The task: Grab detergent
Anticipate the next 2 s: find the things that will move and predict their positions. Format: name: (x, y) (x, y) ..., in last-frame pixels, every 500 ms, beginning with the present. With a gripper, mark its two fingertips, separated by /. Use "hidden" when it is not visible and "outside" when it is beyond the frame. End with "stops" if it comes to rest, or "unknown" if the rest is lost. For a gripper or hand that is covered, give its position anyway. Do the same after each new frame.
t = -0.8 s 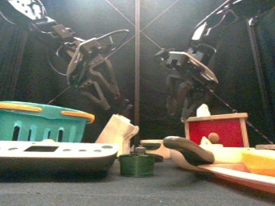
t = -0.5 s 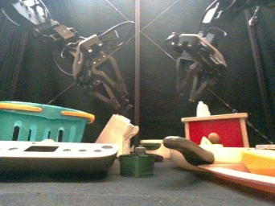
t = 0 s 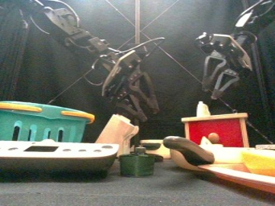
left gripper: (144, 121)/(156, 113) (164, 125)/(171, 123) (145, 115)/(150, 113) (126, 105)/(130, 103) (107, 95)/(110, 93)
right gripper: (205, 91)/(214, 99) (211, 102)/(216, 105) (207, 103)/(215, 106) (203, 104)/(214, 107) (199, 104)/(213, 108)

